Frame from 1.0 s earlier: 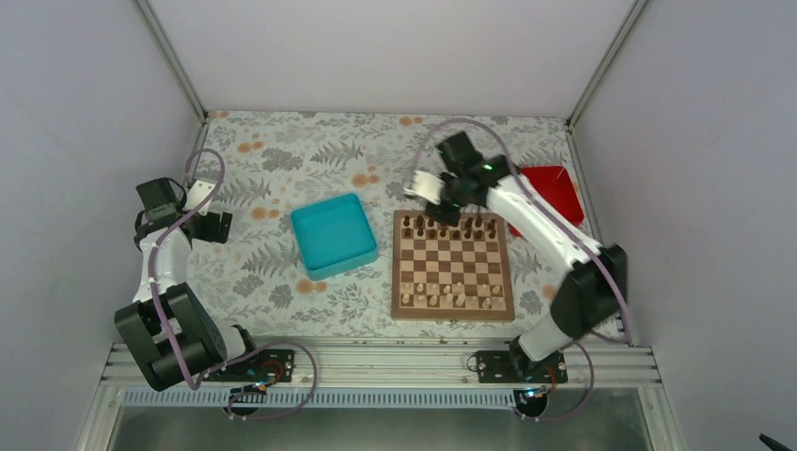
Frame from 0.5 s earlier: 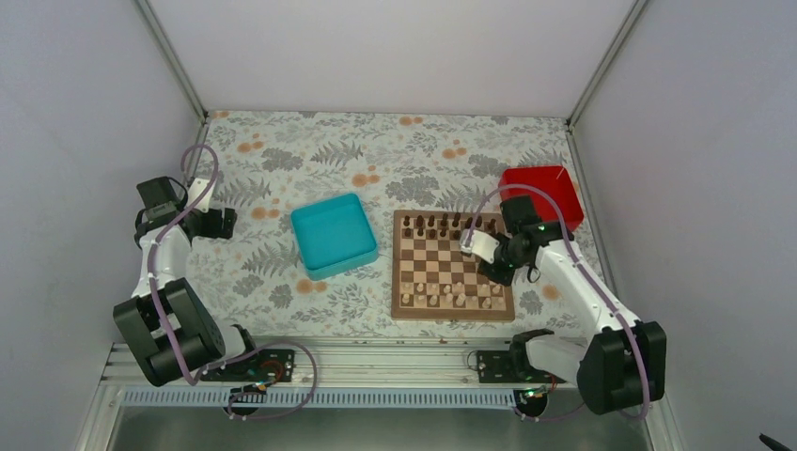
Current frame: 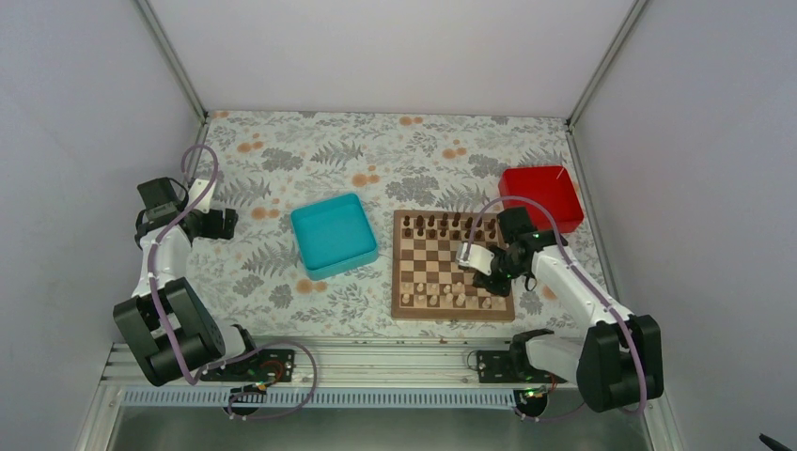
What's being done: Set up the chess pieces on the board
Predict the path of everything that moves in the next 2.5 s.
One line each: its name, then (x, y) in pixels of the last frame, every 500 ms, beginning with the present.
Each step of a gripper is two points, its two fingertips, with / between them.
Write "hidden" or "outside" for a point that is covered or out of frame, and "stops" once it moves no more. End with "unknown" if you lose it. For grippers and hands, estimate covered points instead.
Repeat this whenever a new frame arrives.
robot's right gripper: (475, 284)/(476, 280) (473, 289)/(474, 285) (469, 287)/(470, 283) (469, 288)/(469, 284) (469, 291)/(471, 280) (466, 241)/(485, 206)

